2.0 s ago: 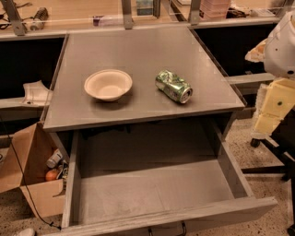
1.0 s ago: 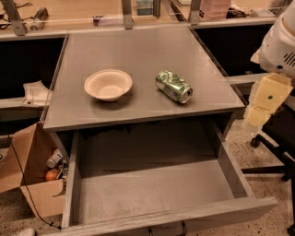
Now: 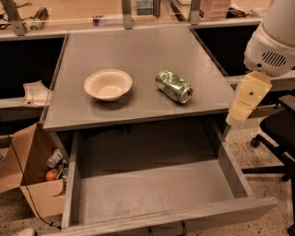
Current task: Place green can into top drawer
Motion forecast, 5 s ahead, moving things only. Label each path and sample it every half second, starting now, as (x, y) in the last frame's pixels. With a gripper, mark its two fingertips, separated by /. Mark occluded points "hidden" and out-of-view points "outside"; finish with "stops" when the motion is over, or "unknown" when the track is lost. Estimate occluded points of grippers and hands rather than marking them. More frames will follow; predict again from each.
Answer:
robot gripper with yellow fingers: (233, 124)/(247, 64) (220, 118)/(238, 64) (213, 116)/(233, 64) (199, 113)/(220, 64) (187, 109)/(209, 64) (181, 106)/(204, 64) (171, 102)/(195, 64) (170, 102)/(193, 65) (170, 102)/(192, 70) (171, 102)/(190, 77) (171, 101)/(188, 85)

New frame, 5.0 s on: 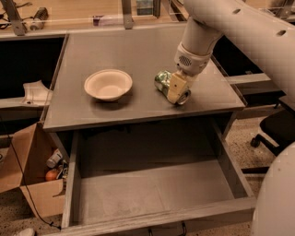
green soda can: (172, 88) (173, 86) (173, 85) (174, 82) (176, 75) (177, 76) (179, 79) (187, 90) (189, 100) (185, 118) (185, 121)
robot gripper with yellow fingers: (171, 101)/(188, 85) (172, 100)/(187, 85) (173, 99)/(186, 86) (176, 97)/(187, 84) (181, 92)/(191, 80) (184, 95)/(194, 82) (187, 98)/(196, 85) (193, 111)/(203, 97) (195, 121)/(204, 107) (192, 139)/(202, 124) (191, 142)/(201, 127)

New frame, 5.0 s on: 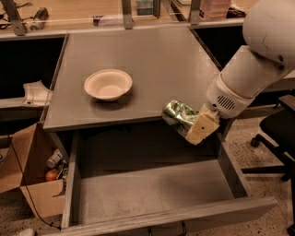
green soda can: (185, 121) (182, 135) (177, 144) (171, 155) (171, 162) (169, 168) (165, 172) (161, 178) (158, 178) (157, 179) (156, 180)
robot gripper with yellow fingers: (191, 142)/(201, 127) (188, 154)/(197, 140) (183, 163)/(192, 149) (177, 175)/(187, 161) (175, 182)/(185, 168) (173, 188)/(183, 174) (170, 191)/(180, 177) (165, 196)/(175, 183) (160, 196)/(171, 183) (159, 196)/(169, 183) (157, 197)/(168, 184)

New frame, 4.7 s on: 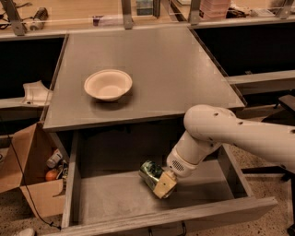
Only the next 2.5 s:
green soda can: (156, 179) (155, 181) (154, 183) (153, 184) (152, 186) (150, 188)
robot gripper with yellow fingers: (158, 196)/(168, 183) (157, 197)/(167, 185) (156, 199)/(166, 186) (155, 200)/(165, 187) (152, 204)/(168, 182) (148, 207)/(170, 177)

